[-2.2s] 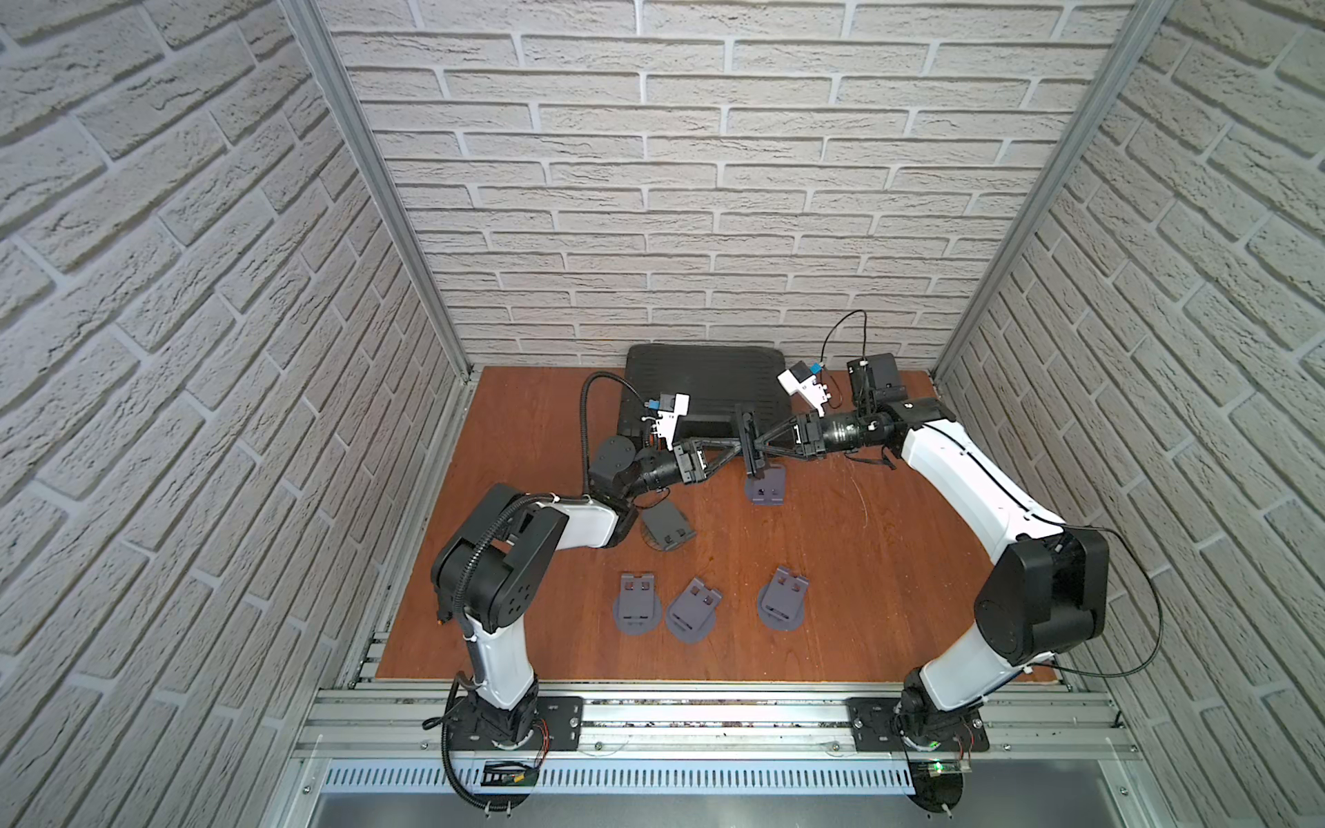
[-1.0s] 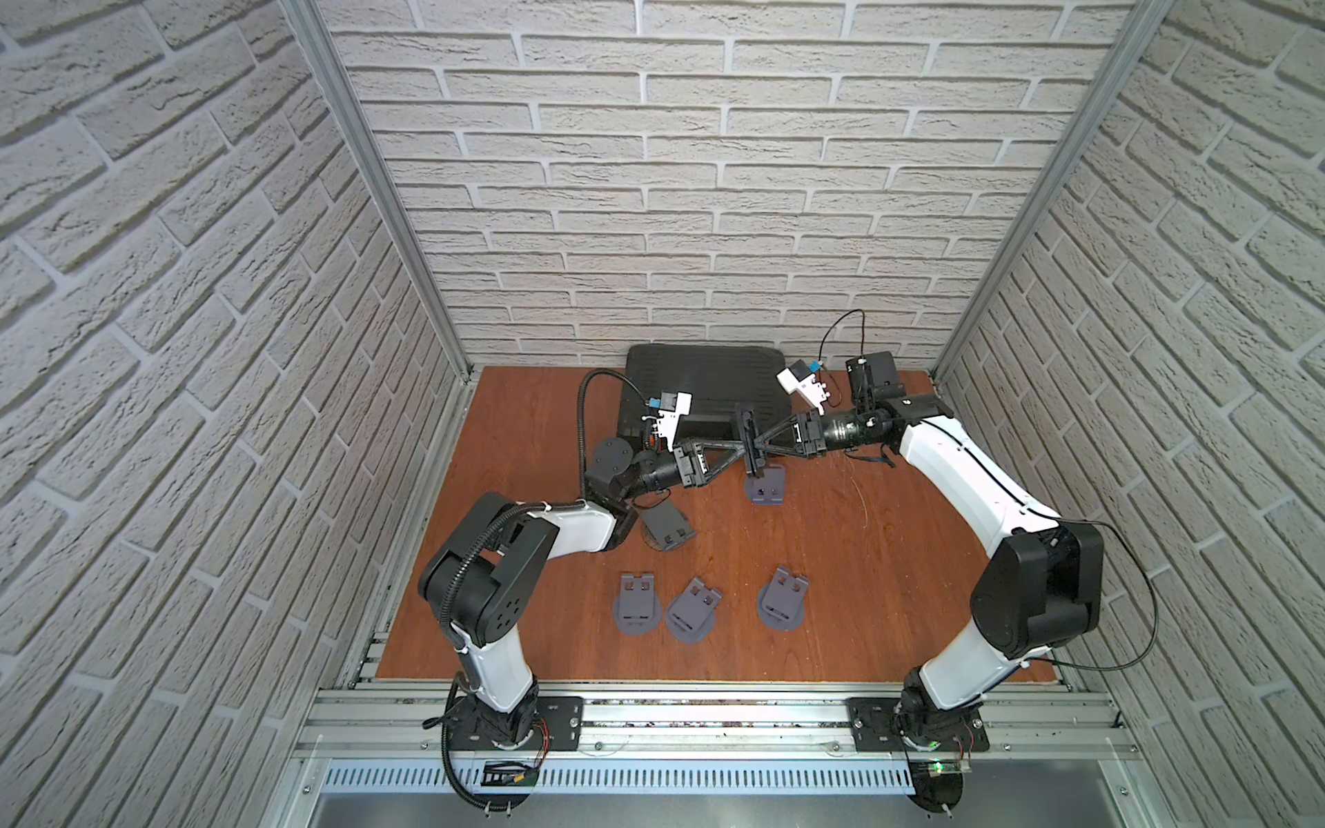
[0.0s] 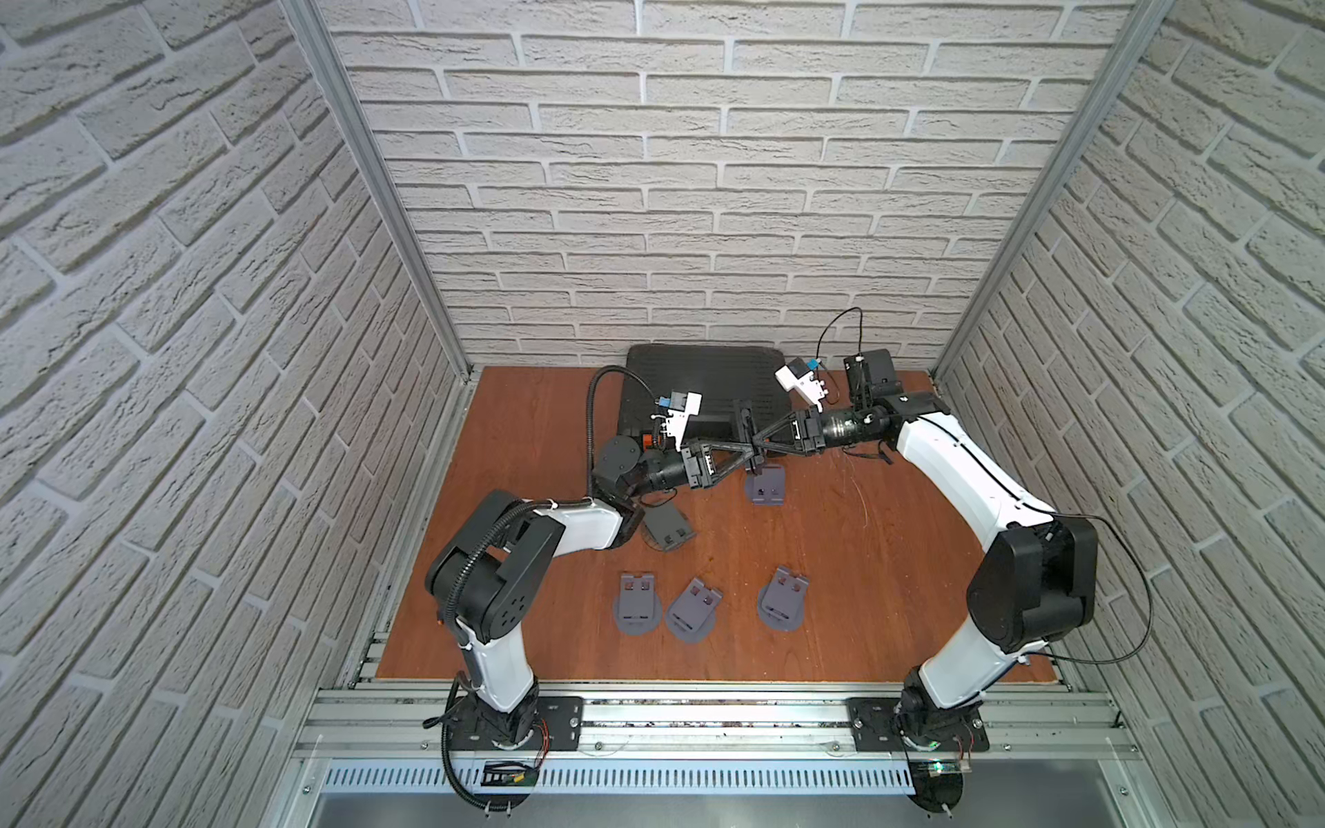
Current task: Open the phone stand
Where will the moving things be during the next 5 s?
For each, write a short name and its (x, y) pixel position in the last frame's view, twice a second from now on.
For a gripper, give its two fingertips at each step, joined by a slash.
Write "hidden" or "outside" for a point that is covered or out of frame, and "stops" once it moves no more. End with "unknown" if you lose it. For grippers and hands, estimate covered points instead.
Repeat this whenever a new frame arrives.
left gripper: (749, 447)/(749, 453) (749, 447)/(749, 453) (749, 447)/(749, 454) (748, 447)/(746, 456) (744, 448)/(742, 456) (741, 449)/(739, 457) (733, 449)/(731, 457) (723, 448)/(721, 456) (715, 445)/(713, 454) (712, 436)/(711, 446) (701, 429)/(701, 438)

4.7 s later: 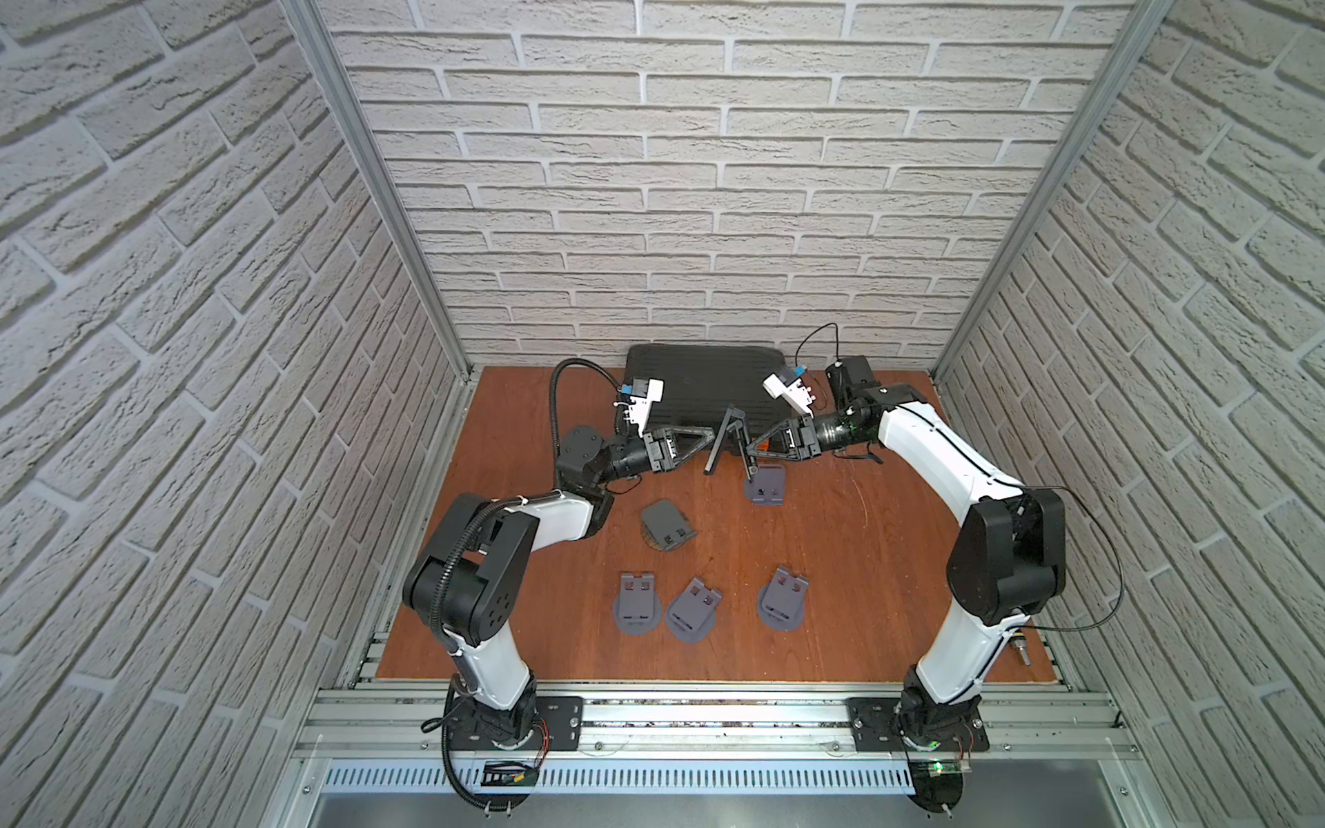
left gripper: (710, 431)/(710, 441) (696, 428)/(696, 437) (702, 464)/(700, 482) (711, 464)/(707, 481) (719, 460)/(717, 476) (723, 456)/(720, 473) (720, 454)/(719, 470) (715, 451)/(715, 467) stops

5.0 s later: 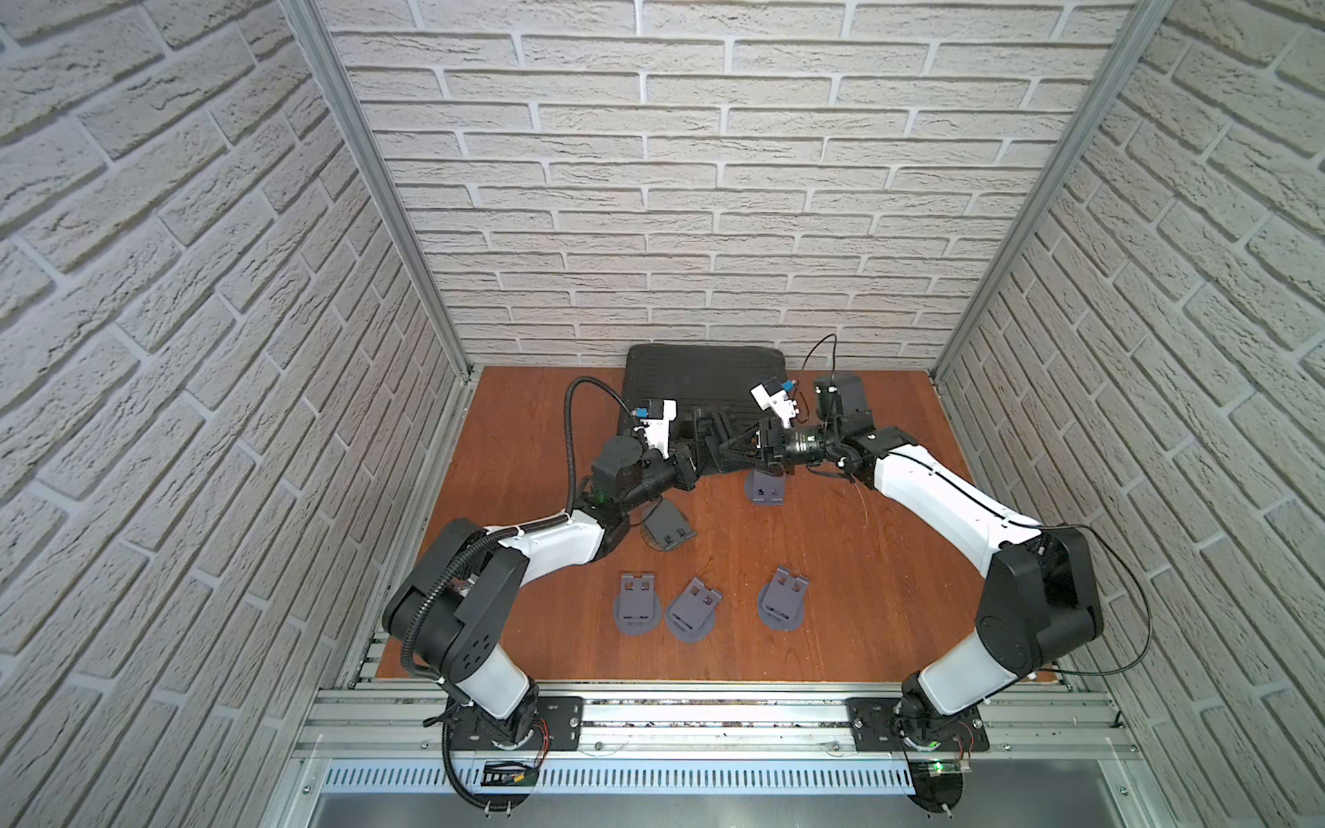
dark grey phone stand: (720, 441) (723, 443) (723, 441) (719, 439) (706, 475) (722, 451) (733, 433) (741, 427) stops
left gripper: (710, 447)/(712, 462) (712, 449)/(714, 464) (712, 447)/(716, 460) (711, 449)/(715, 461) (703, 479)/(705, 492) (712, 459)/(714, 471) (723, 444)/(725, 457) (730, 439)/(732, 452) stops
right gripper: (735, 441)/(739, 455) (735, 439)/(739, 453) (737, 431)/(741, 445) (735, 422)/(738, 437) (737, 410)/(742, 424) (755, 406)/(761, 417) (769, 402)/(775, 412) stops

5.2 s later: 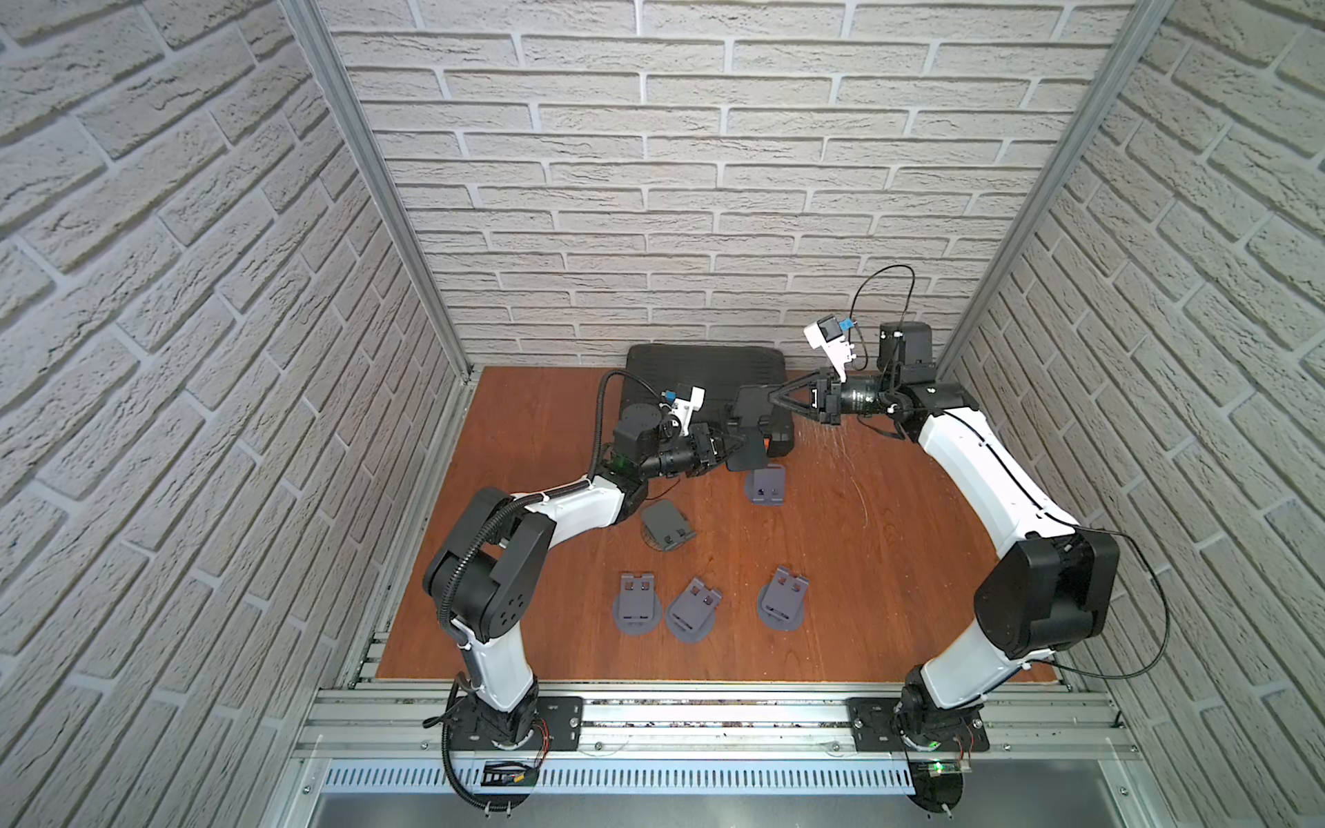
right gripper: (770, 393)/(774, 404) (768, 406)/(772, 414) (760, 412)/(764, 421) (748, 419)/(752, 429) (742, 420)/(746, 431) (741, 422)/(745, 432) (746, 422)/(751, 434) (749, 426)/(754, 441) (744, 427)/(746, 449) (742, 413)/(744, 437) (743, 408)/(745, 433)

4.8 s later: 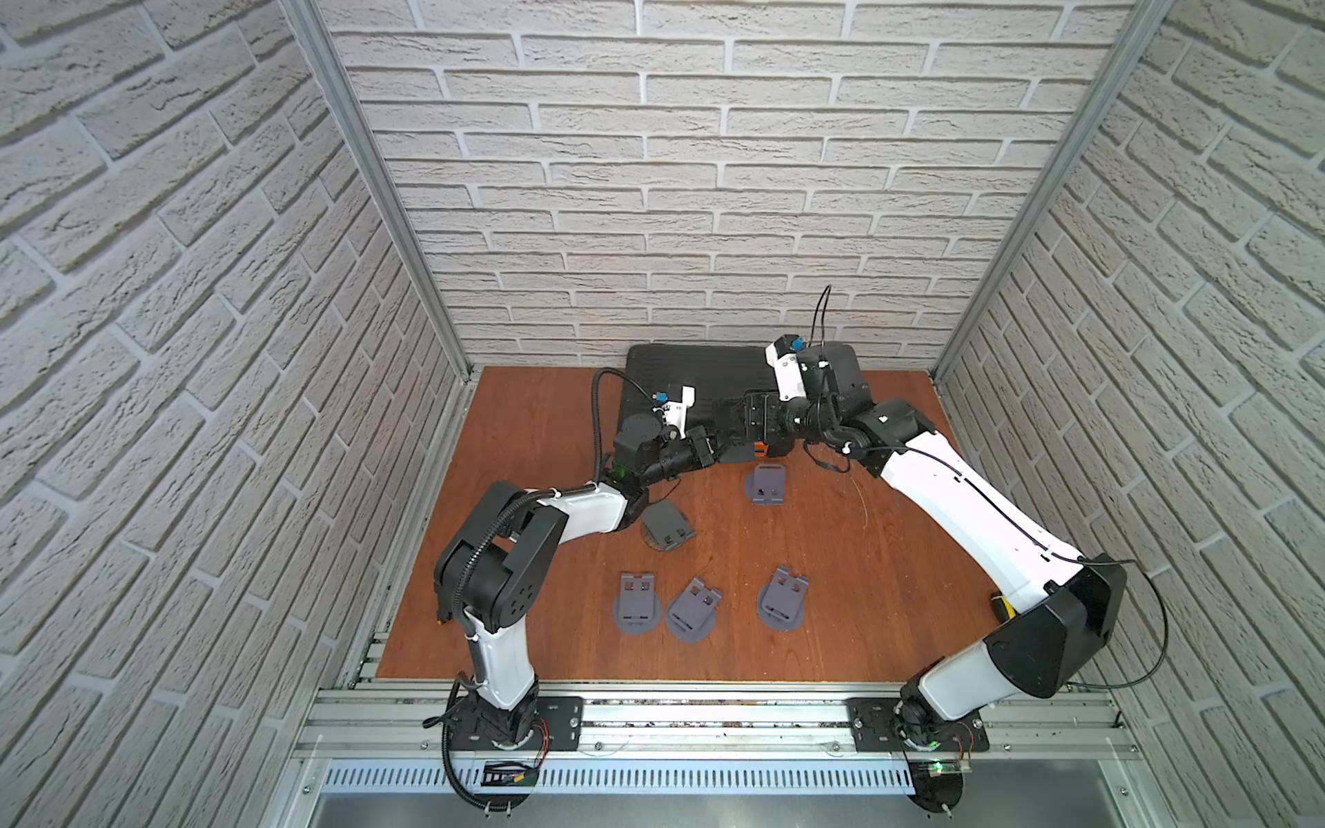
dark grey phone stand: (737, 428) (737, 430) (739, 432) (743, 437) (790, 437) (817, 444) (814, 462) (812, 476) stops
left gripper: (727, 437)/(729, 447) (727, 438)/(729, 448) (728, 440)/(730, 451) (733, 443)/(733, 455) (725, 444)/(723, 457) (719, 447)/(715, 459) (715, 450)/(711, 464) stops
right gripper: (743, 408)/(745, 433) (743, 408)/(745, 433) (744, 409)/(746, 433) (747, 412)/(749, 435) (789, 412)/(790, 435) (813, 418)/(814, 440) (811, 434)/(814, 453) (809, 447)/(814, 464) stops

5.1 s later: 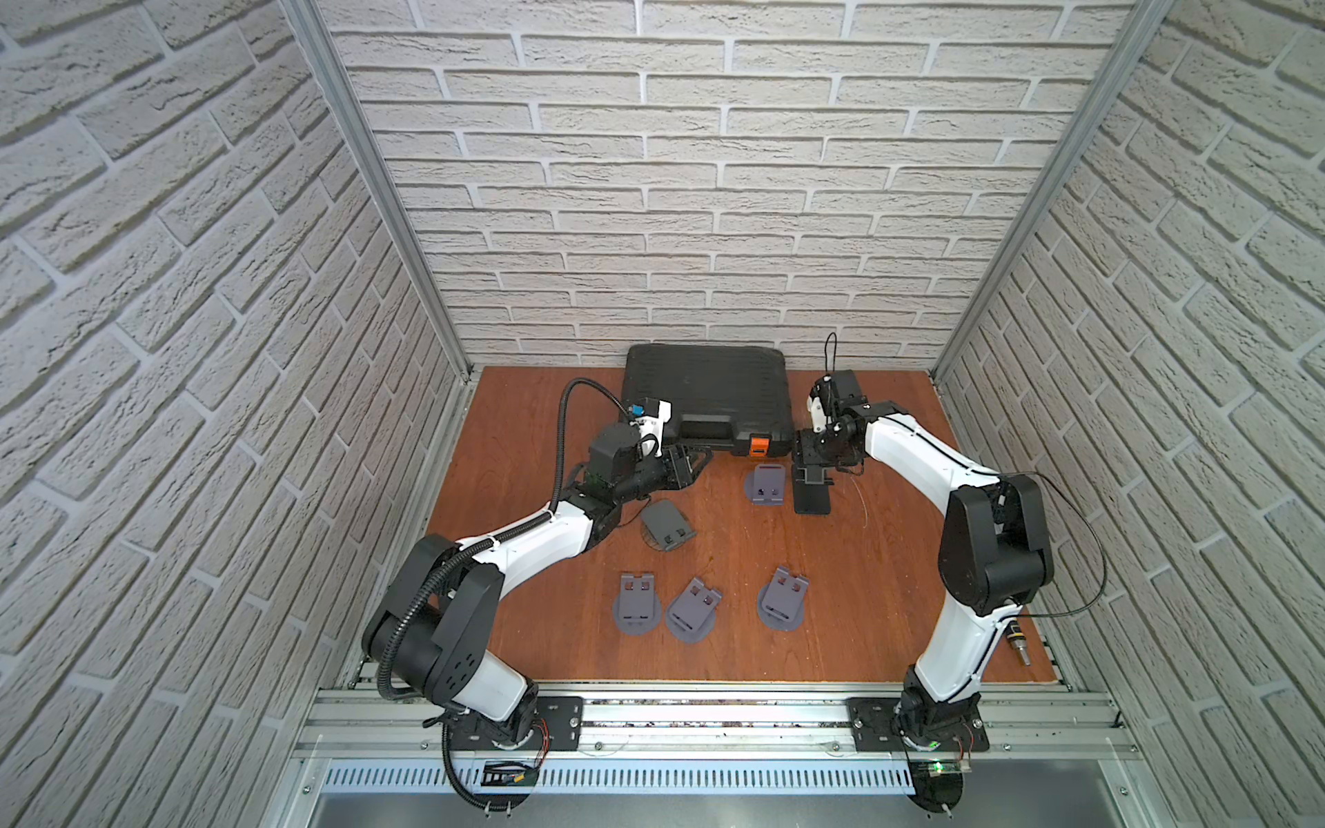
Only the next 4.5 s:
left gripper: (712, 453)/(708, 468) (712, 453)/(708, 468) (712, 453)/(708, 468) (712, 453)/(708, 468) (700, 453)/(694, 472) (679, 463)/(672, 489) (670, 471)/(661, 500) stops
right gripper: (807, 447)/(814, 464) (809, 449)/(818, 466) (812, 441)/(818, 462) (819, 451)/(824, 473) (834, 480)/(836, 503) (821, 532)/(821, 557) (780, 557)/(790, 578) (764, 561)/(780, 575) (769, 565)/(782, 577) (773, 569)/(787, 582)

